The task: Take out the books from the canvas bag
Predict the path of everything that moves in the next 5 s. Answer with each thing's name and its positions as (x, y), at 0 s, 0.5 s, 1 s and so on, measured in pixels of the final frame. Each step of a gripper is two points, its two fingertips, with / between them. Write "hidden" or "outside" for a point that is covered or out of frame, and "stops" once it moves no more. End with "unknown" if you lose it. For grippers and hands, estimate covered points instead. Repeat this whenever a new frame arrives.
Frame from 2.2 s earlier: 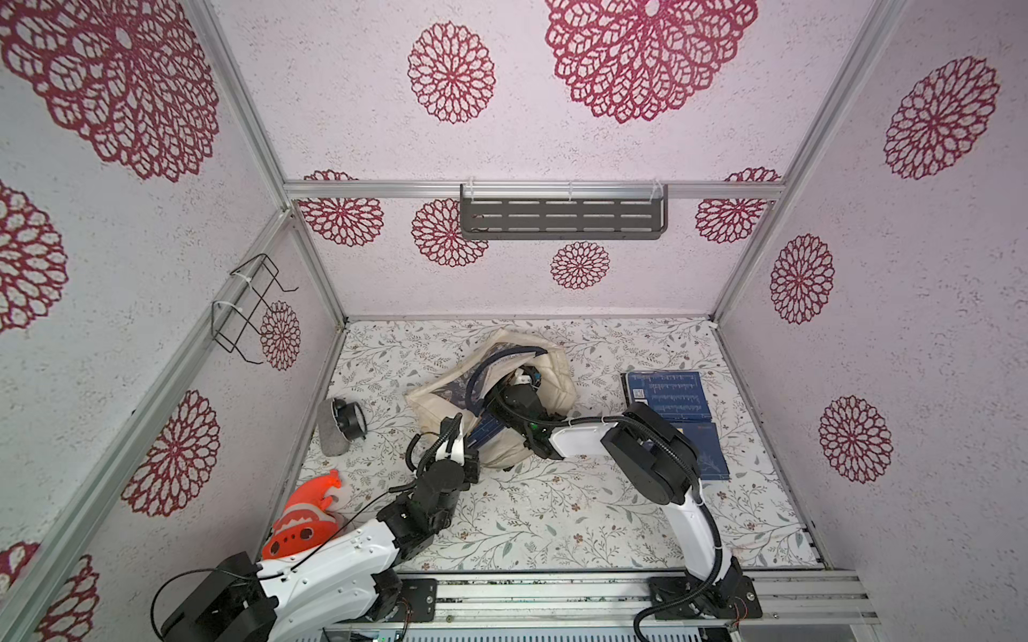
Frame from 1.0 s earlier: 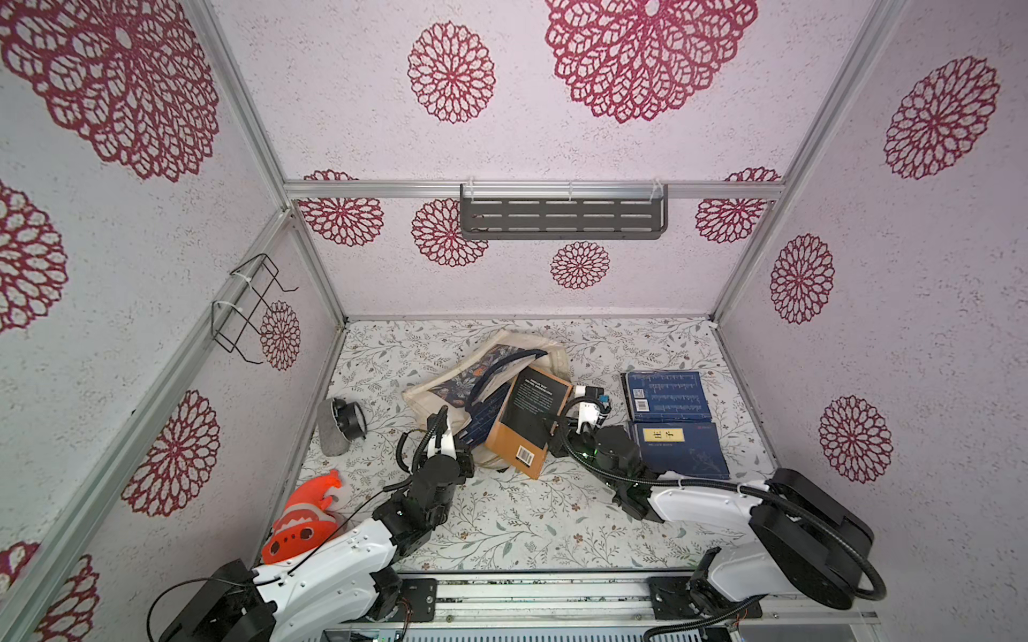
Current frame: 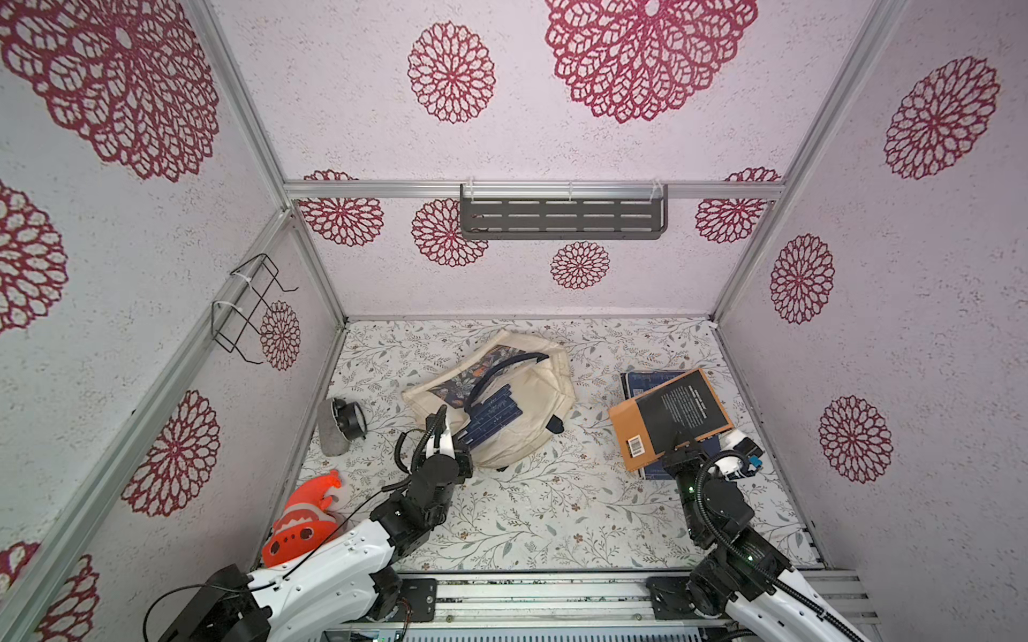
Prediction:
orange and black book: (671, 419) (683, 439) (683, 452) (678, 456) stops
robot's right gripper: (673, 425)/(676, 428) (687, 445)/(690, 449) (688, 458)/(690, 462) (685, 465)/(687, 470) (680, 460)/(686, 479) (679, 459)/(685, 479) (686, 463)/(692, 482) (695, 459)/(702, 487) (687, 457)/(697, 491) (687, 451)/(696, 488) (690, 440)/(707, 482)

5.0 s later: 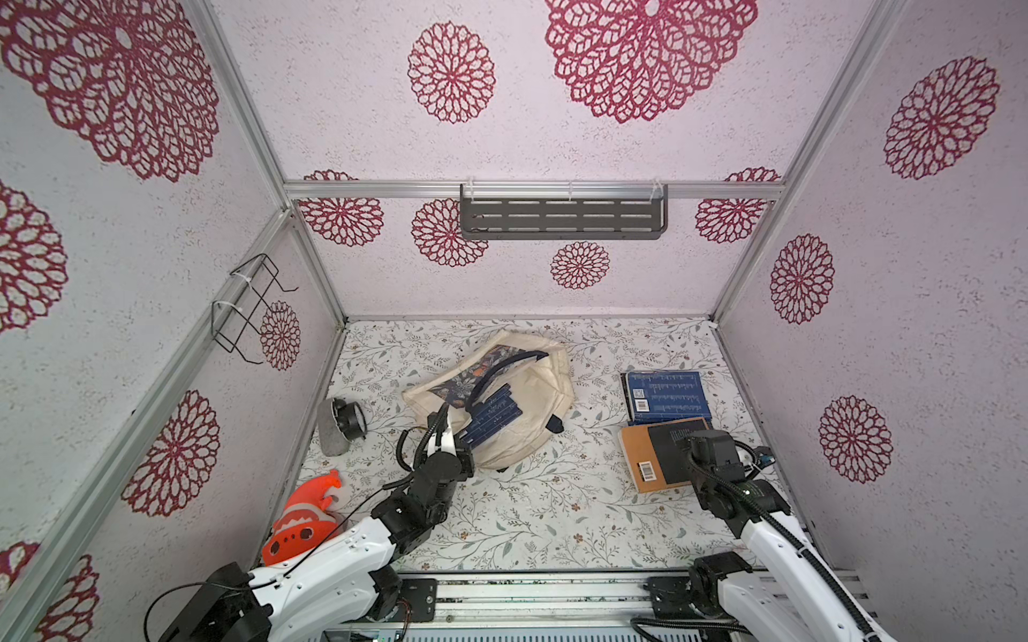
robot's left gripper: (455, 429)/(457, 429) (455, 429)/(456, 429) (457, 435)/(458, 435) (462, 438)/(464, 438) (465, 438)/(466, 439) (468, 440)/(470, 440) (472, 441)/(473, 442) stops
robot's right gripper: (690, 440)/(707, 482) (675, 426)/(699, 463) (597, 415)/(626, 434) (527, 425)/(557, 435) (499, 429)/(524, 438) (491, 430)/(512, 441) (487, 427)/(505, 439) (494, 422)/(504, 430) (495, 424)/(498, 426) (508, 428)/(510, 429) (514, 431)/(522, 437)

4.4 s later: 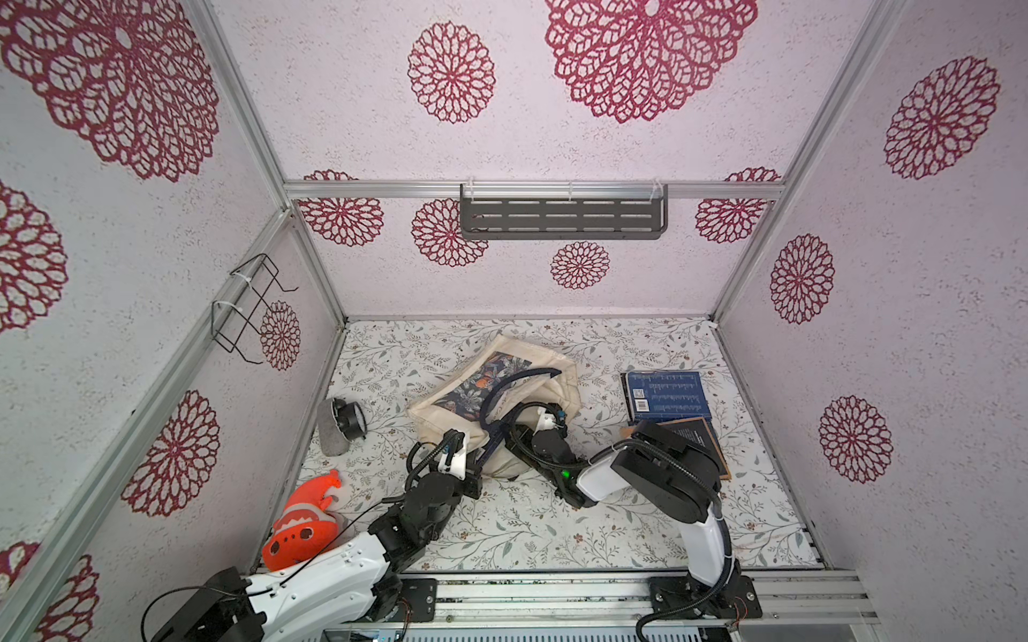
dark navy book: hidden hidden hidden (524, 427) (556, 416) (641, 390) (675, 390) (673, 392) (668, 395) stops
robot's left gripper: (478, 444)/(479, 445) (478, 442)/(479, 443) (478, 443)/(479, 443) (463, 432)/(464, 432) (436, 429)/(438, 429) stops
robot's right gripper: (503, 426)/(505, 427) (516, 430)/(523, 436) (509, 436)/(513, 439) (530, 429)/(532, 430) (560, 422)/(562, 423) (638, 400)/(640, 401) (673, 396)/(675, 398) (681, 393)/(681, 396) (673, 392)/(674, 396) (673, 387)/(676, 408) (675, 387)/(678, 409)

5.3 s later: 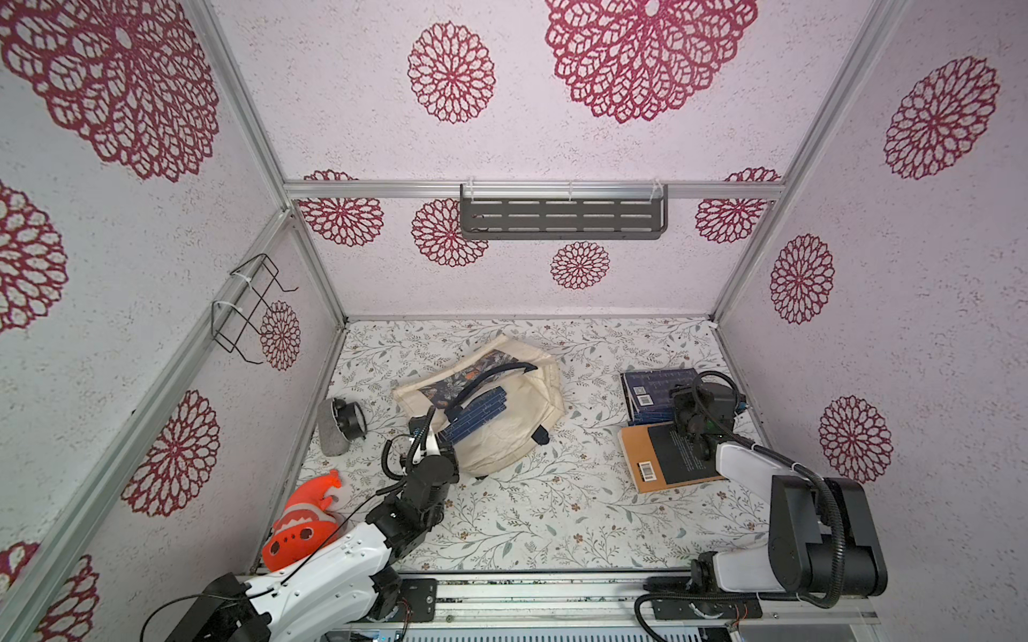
robot's left gripper: (431, 430)/(433, 430) (432, 430)/(433, 430) (432, 430)/(433, 430) (434, 431)/(435, 431) (439, 431)/(441, 431) (452, 435)/(453, 435) (465, 439)/(467, 440) (469, 442)/(471, 442) (475, 444)/(476, 445) (476, 444)/(477, 445) (456, 438)/(458, 439)
robot's right gripper: (675, 384)/(678, 407) (678, 383)/(682, 410) (661, 377)/(668, 402) (569, 400)/(584, 417) (505, 423)/(523, 434) (482, 420)/(500, 432) (478, 420)/(494, 433) (477, 415)/(488, 429) (480, 403)/(489, 412) (486, 401)/(497, 410) (511, 409)/(524, 418)

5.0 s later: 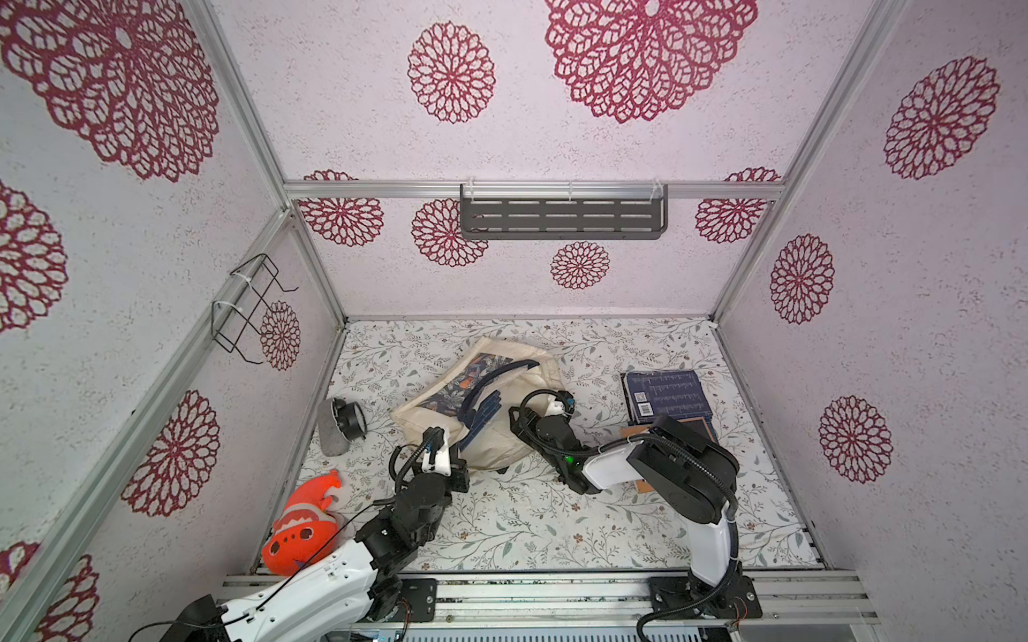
cream canvas bag with navy handles: (485, 404) (486, 407) (491, 414) (488, 416) (487, 417) (488, 418) (496, 423) (504, 429) (513, 436) stops
robot's left gripper: (456, 438)/(458, 439) (440, 433)/(479, 436) (452, 410)/(501, 418) (500, 400)/(539, 426) (506, 419)/(532, 446) (507, 421)/(508, 422) (507, 386)/(508, 387) (508, 398)/(509, 399) (510, 400)/(511, 401) (507, 404)/(508, 405) (511, 410)/(512, 411)
robot's right gripper: (511, 409)/(524, 418) (517, 408)/(535, 417) (536, 413)/(558, 418) (602, 404)/(624, 414) (616, 410)/(639, 422) (616, 411)/(638, 423) (564, 428)/(588, 437) (504, 442)/(530, 447) (494, 438)/(517, 451) (480, 442)/(502, 461) (489, 445)/(501, 460)

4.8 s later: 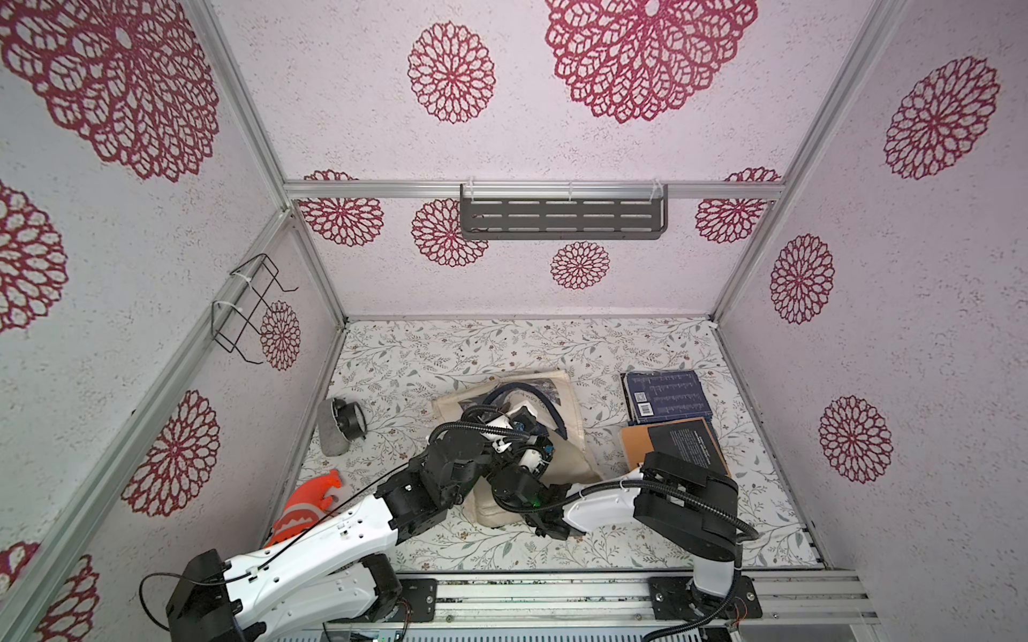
cream canvas bag with navy handles: (516, 443) (516, 441) (516, 438) (515, 435) (513, 434) (515, 437) (515, 434) (514, 428) (514, 421) (513, 421) (513, 438)
robot's right gripper: (484, 451)/(503, 469) (492, 442)/(502, 453) (504, 437)/(513, 447) (507, 430)/(516, 441) (507, 406)/(515, 415) (494, 424)/(507, 437) (494, 429)/(505, 442) (496, 422)/(506, 432) (500, 418)/(513, 429) (506, 411)/(518, 419) (506, 401)/(517, 408)

